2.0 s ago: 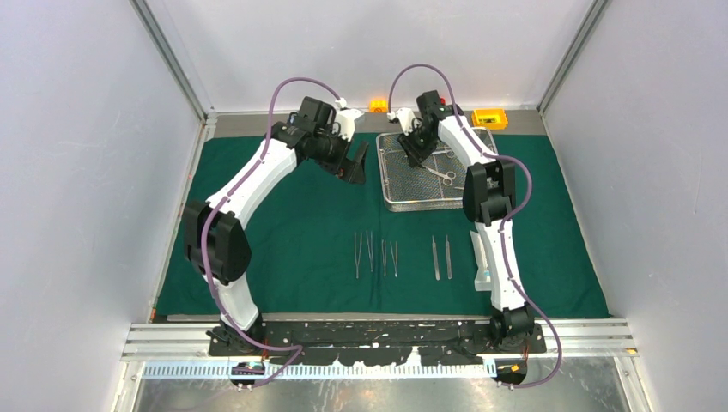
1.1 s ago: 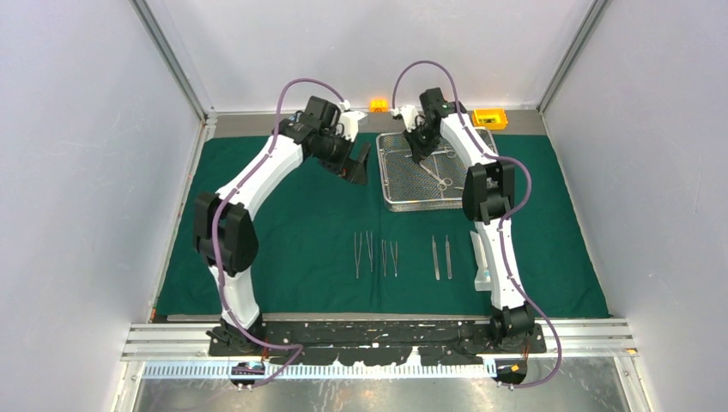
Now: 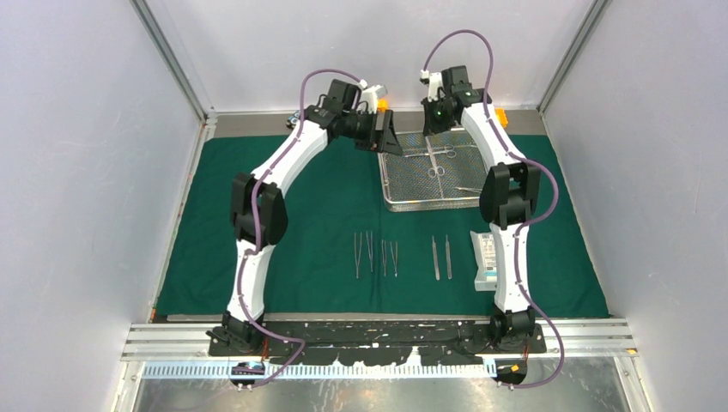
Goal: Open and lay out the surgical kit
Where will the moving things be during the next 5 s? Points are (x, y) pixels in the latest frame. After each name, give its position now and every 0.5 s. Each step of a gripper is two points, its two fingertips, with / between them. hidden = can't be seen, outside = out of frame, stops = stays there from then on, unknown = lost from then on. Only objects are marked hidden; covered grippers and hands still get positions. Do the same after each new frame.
steel surgical scissors: (432, 157) (427, 147) (417, 156) (414, 155) (414, 157) (399, 175) (376, 195) (345, 217) (315, 239) (300, 249) (300, 249)
robot's left gripper: (385, 151)/(402, 152) (399, 141)/(415, 140) (403, 146)/(419, 144) (414, 147)/(424, 146) (420, 147)/(421, 146) (415, 156)/(415, 156) (366, 187)/(366, 187) (324, 232)/(324, 232) (307, 239)/(307, 239) stops
robot's right gripper: (425, 133)/(425, 133) (426, 120)/(426, 120) (418, 130)/(418, 130) (416, 128)/(416, 128) (416, 130)/(416, 130) (410, 128)/(419, 129) (411, 127)/(423, 126) (413, 162)/(424, 160) stops

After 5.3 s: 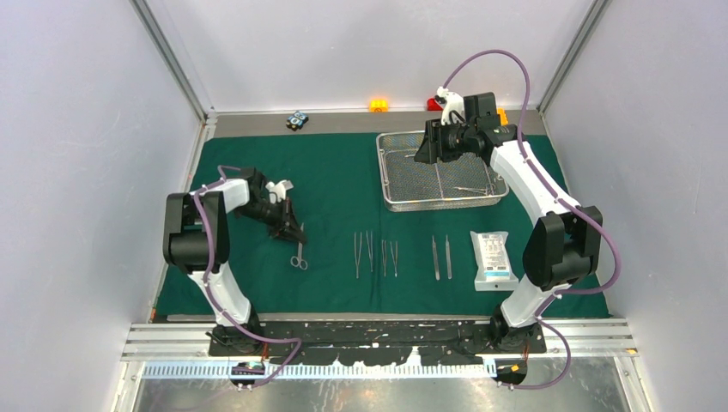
robot's left gripper: (306, 243)/(306, 242) (305, 247)/(307, 246) (304, 245)/(306, 244) (304, 244)/(304, 244) (306, 250)/(306, 249) (305, 250)/(307, 249) (303, 250)/(307, 248) (302, 250)/(307, 248) (302, 237)/(309, 237) (305, 228)/(312, 230) (308, 228)/(314, 230)

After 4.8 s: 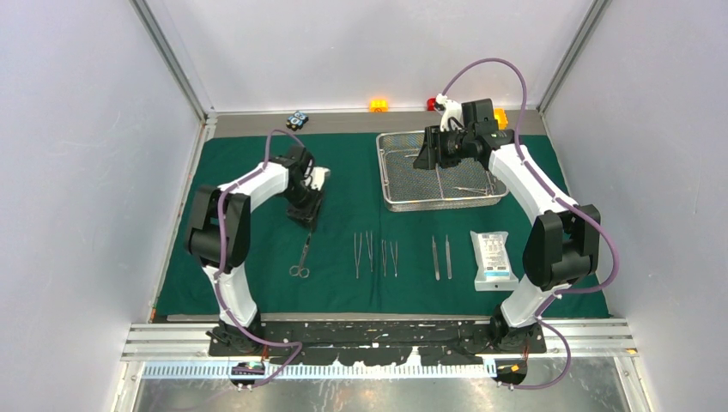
robot's left gripper: (308, 228)/(315, 230) (307, 230)/(313, 232) (306, 230)/(312, 232) (305, 229)/(311, 231) (304, 228)/(310, 231) (301, 208)/(313, 213) (303, 191)/(319, 198) stops
robot's right gripper: (415, 166)/(426, 164) (415, 167)/(426, 165) (415, 167)/(427, 165) (415, 167)/(427, 165) (418, 166)/(431, 164) (440, 157)/(455, 152) (462, 182)/(475, 173) (463, 193)/(472, 182) (467, 189)/(470, 184) (466, 185)/(466, 185) (463, 179)/(464, 178)

